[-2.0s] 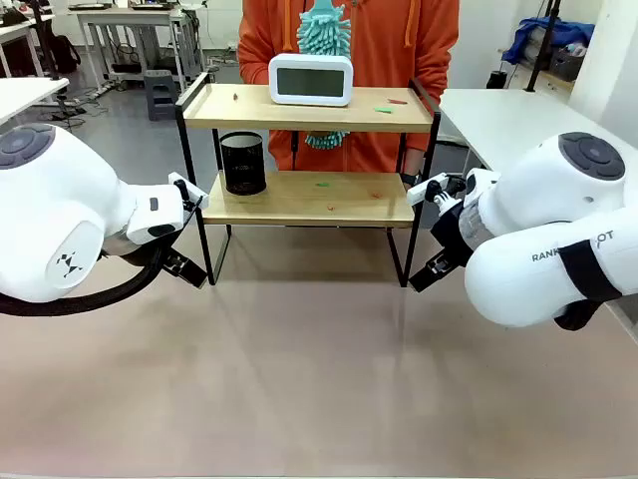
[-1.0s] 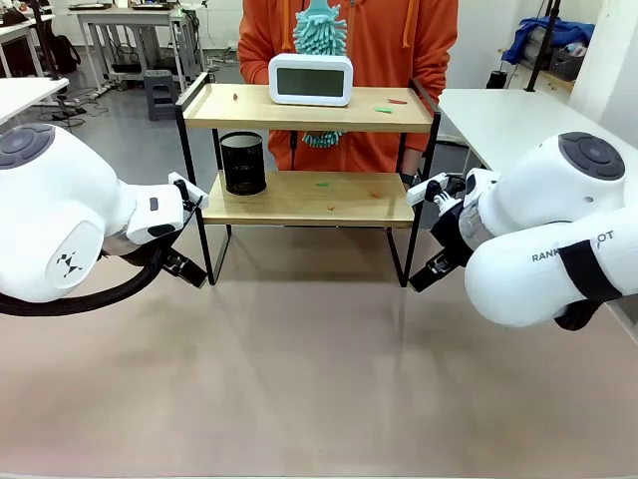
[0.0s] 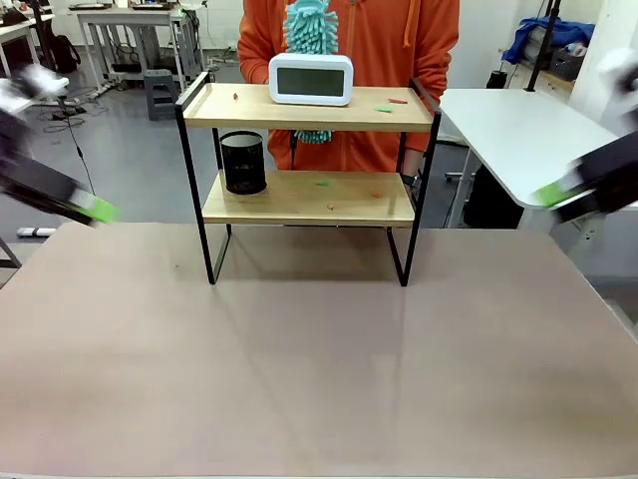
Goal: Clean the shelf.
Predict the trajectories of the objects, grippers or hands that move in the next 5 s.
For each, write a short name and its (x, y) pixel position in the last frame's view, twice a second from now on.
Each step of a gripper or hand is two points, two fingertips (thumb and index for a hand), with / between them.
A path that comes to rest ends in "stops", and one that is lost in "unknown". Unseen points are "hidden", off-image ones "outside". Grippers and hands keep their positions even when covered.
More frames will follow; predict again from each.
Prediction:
teal microfiber duster: (311, 45) (267, 35) (157, 47) (130, 114) (132, 111) (132, 105) (131, 102) (127, 102) (127, 102) (128, 102) (113, 92)
hand on the left: outside (287, 82)/(295, 94) outside (197, 104)/(190, 130) (197, 97)/(190, 129) (195, 86)/(189, 124) (186, 81)/(187, 114) (181, 79)/(184, 112) (178, 78)/(183, 112) (177, 77)/(183, 112) (204, 154)/(199, 171)
robot's left gripper: (119, 226)/(104, 225) outside outside outside outside (18, 30)/(36, 97) (84, 80)/(89, 137) (94, 87)/(98, 139) (100, 91)/(103, 128) (106, 109)/(107, 117) (95, 104)/(96, 112)
robot's right gripper: (553, 222)/(533, 205) outside outside outside stops

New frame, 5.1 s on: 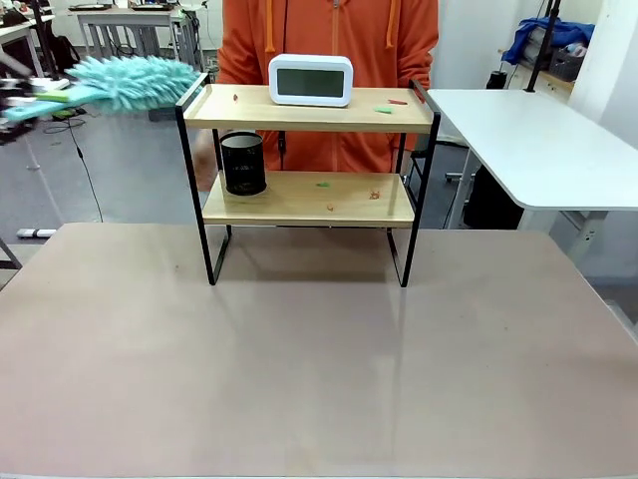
teal microfiber duster: (108, 89) (19, 85) (6, 132) (0, 128) (2, 128) (8, 82) (15, 25) (50, 17) (85, 10) (125, 31) (165, 53)
white digital clock: (311, 80) (311, 80) (311, 80) (311, 68) (312, 37) (315, 21) (319, 8) (332, 4) (345, 0) (362, 0) (379, 0)
hand on the right: (391, 200)/(397, 215) (381, 198)/(387, 213) (368, 155)/(372, 160) (343, 72)/(343, 62) (325, 33)/(320, 22) (328, 21)/(312, 11) (336, 17)/(308, 8) (348, 11)/(322, 4) (361, 6)/(336, 0) (377, 4)/(352, 0) (394, 1)/(369, 0)
robot's left gripper: (79, 101)/(80, 109) outside outside outside outside outside outside (47, 25)/(41, 33) (19, 14)/(14, 21) (147, 43)/(141, 48) (158, 70)/(151, 74)

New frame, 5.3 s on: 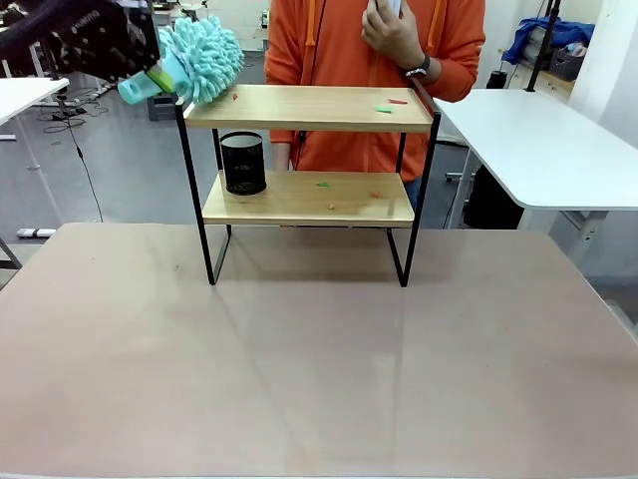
teal microfiber duster: (189, 66) (206, 82) (274, 86) (334, 92) (303, 91) (267, 82) (204, 53) (82, 28) (17, 65) (9, 85) (5, 78)
white digital clock: (389, 0) (390, 0) (389, 0) (387, 0) (384, 0) (383, 0) (382, 0) (382, 0) (353, 20) (322, 61) (314, 80)
short red scrap: (235, 97) (252, 98) (315, 103) (375, 108) (378, 237) (377, 315) stops
long red scrap: (398, 101) (398, 101) (398, 101) (398, 101) hidden (391, 321) stops
light green paper scrap: (383, 109) (383, 109) (383, 109) (383, 109) (377, 223) (374, 291) stops
hand on the left: (287, 192)/(279, 207) (287, 192)/(279, 207) (288, 192)/(280, 207) (289, 192)/(281, 207) (288, 192)/(280, 207) (287, 192)/(279, 207) (287, 192)/(279, 207) (285, 192)/(277, 207) (282, 190)/(274, 205) (279, 186)/(269, 200) (273, 169)/(238, 168)
hand on the right: (404, 0)/(379, 0) (405, 0)/(380, 0) (403, 0)/(379, 0) (402, 0)/(377, 0) (400, 1)/(375, 0) (399, 2)/(374, 0) (398, 2)/(373, 0) (400, 1)/(374, 0) (371, 6)/(352, 7) (339, 36)/(326, 28) (376, 132)/(374, 136)
robot's left gripper: (172, 89)/(165, 92) (190, 108)/(183, 110) (250, 116)/(242, 119) (316, 113)/(308, 115) (307, 125)/(300, 127) (201, 96)/(196, 98) (170, 93)/(166, 97) outside outside outside outside

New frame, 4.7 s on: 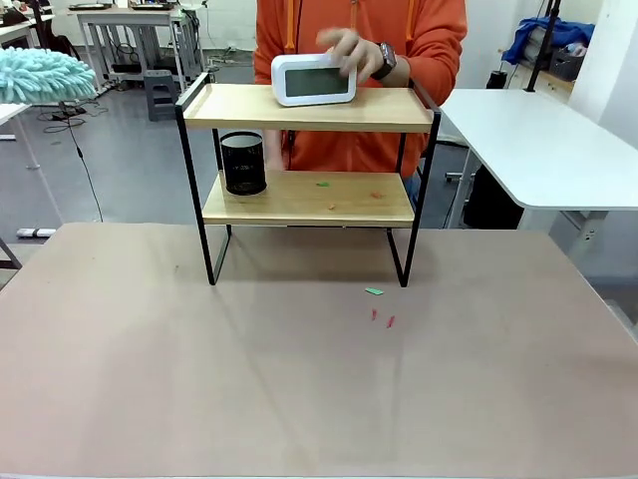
teal microfiber duster: (5, 78) (5, 79) (6, 76) (14, 84) (48, 113) (106, 142) (164, 171) (209, 184) (233, 175) (254, 183) (274, 190)
black mesh pen holder: (243, 163) (244, 163) (305, 96) (342, 30) (341, 18) (349, 24) (357, 30) (369, 32) (383, 29) stops
hand on the left: (278, 184)/(267, 198) (269, 160)/(219, 148) (321, 87)/(287, 88) (354, 22)/(333, 11) (352, 12)/(336, 3) (359, 16)/(345, 9) (366, 21)/(355, 15) (376, 23)/(369, 17) (384, 20)/(384, 13) (381, 20)/(382, 13) (379, 20)/(379, 14)
hand on the right: (331, 54)/(318, 38) (406, 184)/(412, 202) (421, 212)/(427, 225) (402, 206)/(408, 220) (399, 205)/(405, 219) (401, 206)/(407, 219) (403, 206)/(409, 220) (409, 209)/(414, 223) (419, 213)/(423, 227) stops
robot's left gripper: outside outside outside outside outside outside (41, 221)/(41, 225) (164, 209)/(160, 213) (206, 196)/(202, 198) (225, 199)/(220, 202) (250, 226)/(244, 228)

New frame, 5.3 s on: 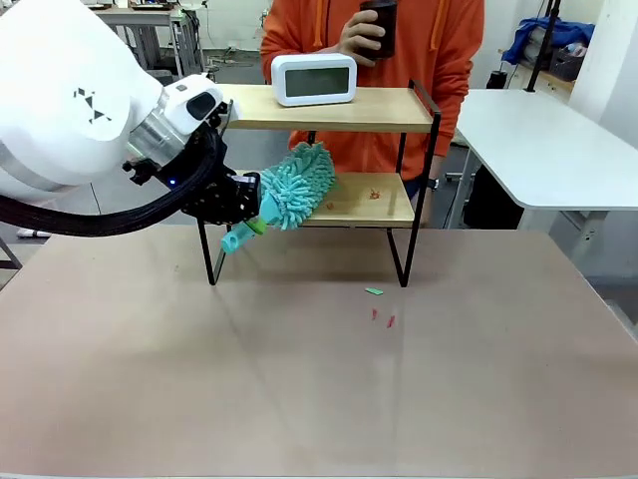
teal microfiber duster: (286, 195) (305, 223) (323, 251) (263, 259) (217, 240) (128, 188) (46, 137) (14, 141) stops
black mesh pen holder: (377, 29) (372, 33) (368, 37) (374, 38) (375, 39) (372, 39) (365, 36) (362, 35) (357, 41) hidden (249, 163)
orange scrap: (375, 195) (383, 239) (392, 284) stops
hand on the left: (377, 20)/(378, 14) (373, 24)/(373, 18) (369, 28)/(369, 23) (374, 29)/(375, 24) (375, 30)/(376, 25) (372, 30)/(373, 25) (365, 28)/(364, 22) (362, 26)/(359, 21) (359, 31)/(354, 27) outside (274, 158)/(225, 153)
robot's left gripper: (266, 231)/(260, 233) (296, 252)/(290, 253) (274, 281)/(269, 281) (177, 289)/(173, 288) (179, 280)/(175, 280) outside outside outside outside stops

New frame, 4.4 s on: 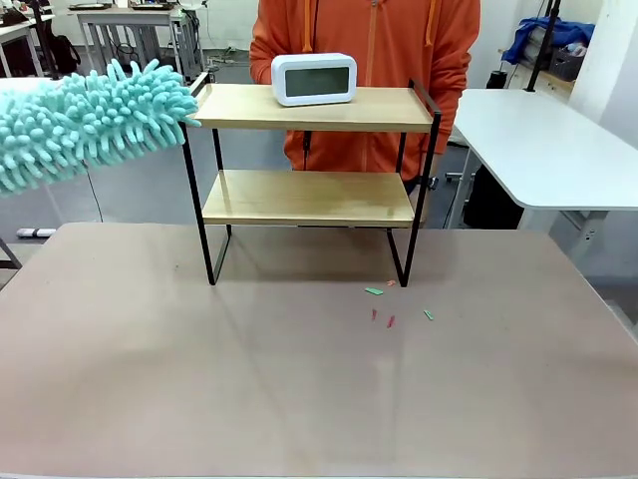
teal microfiber duster: (13, 145) (13, 145) (26, 137) (53, 172) (83, 228) (197, 241) (280, 221) (296, 217) (298, 219) (314, 214) (386, 187)
hand on the left: outside (274, 158)/(225, 153) (291, 160)/(265, 162) outside (293, 190)/(285, 204) (295, 190)/(287, 204) outside outside outside outside outside
robot's left gripper: outside outside outside outside outside outside (70, 194)/(81, 200) (86, 197)/(97, 203) (87, 197)/(98, 203) (84, 192)/(106, 205) (62, 165)/(112, 196)
robot's right gripper: outside outside outside (541, 170)/(551, 119) (538, 171)/(550, 118) (441, 185)/(464, 120) (421, 257)/(446, 205) (415, 276)/(429, 249) (418, 277)/(429, 261) (422, 277)/(427, 270) (430, 274)/(435, 267)

